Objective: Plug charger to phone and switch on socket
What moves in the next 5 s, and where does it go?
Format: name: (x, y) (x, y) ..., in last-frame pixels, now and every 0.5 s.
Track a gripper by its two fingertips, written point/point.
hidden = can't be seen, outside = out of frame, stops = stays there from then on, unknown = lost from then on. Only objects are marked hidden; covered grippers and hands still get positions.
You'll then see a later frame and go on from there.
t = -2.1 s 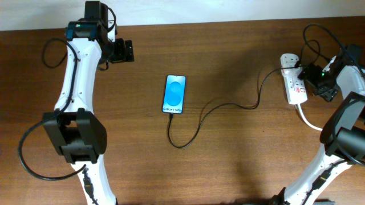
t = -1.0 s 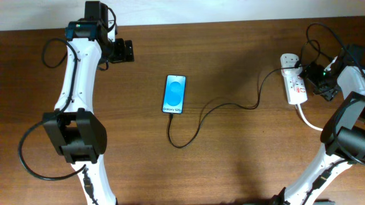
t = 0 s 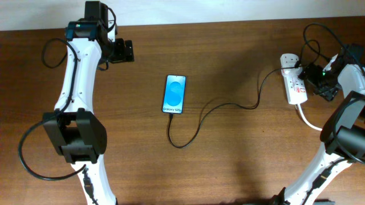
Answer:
robot's right gripper: (298, 77)/(317, 92) (303, 77)/(322, 92) (300, 76)/(318, 92) (298, 77)/(317, 92) (302, 73)/(324, 90) (300, 115)/(327, 134) (278, 110)/(312, 117) (260, 121)/(290, 121) (256, 123)/(286, 122) stops

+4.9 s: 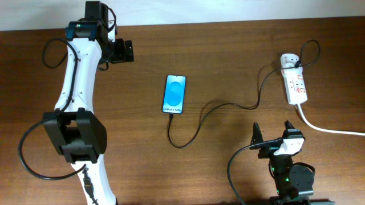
robot's left gripper: (104, 62)/(130, 58) (94, 79)/(124, 75) (91, 125)/(123, 122) (94, 123)/(126, 124) (90, 123)/(122, 123) (86, 133)/(116, 127) (88, 133)/(118, 128) (89, 132)/(120, 129) stops

